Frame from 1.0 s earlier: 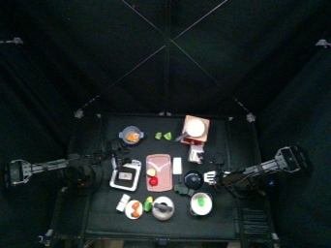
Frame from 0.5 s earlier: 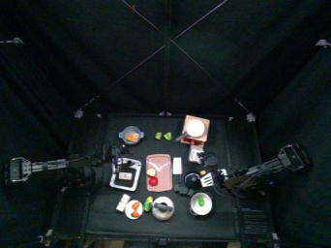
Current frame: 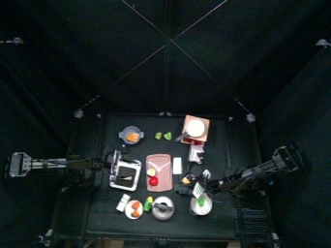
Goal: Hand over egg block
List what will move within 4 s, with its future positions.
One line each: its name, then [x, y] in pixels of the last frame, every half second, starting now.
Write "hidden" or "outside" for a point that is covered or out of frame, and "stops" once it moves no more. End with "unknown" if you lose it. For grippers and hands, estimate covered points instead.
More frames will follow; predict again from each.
yellow egg block: [186, 181] [170, 181] [163, 180] [162, 180] [161, 180] [161, 179] [161, 179] stops
robot's left gripper: [132, 167] [135, 173] [145, 177] [154, 178] [156, 179] [158, 179] [158, 178] [158, 176] [156, 175]
robot's right gripper: [192, 183] [174, 183] [166, 181] stops

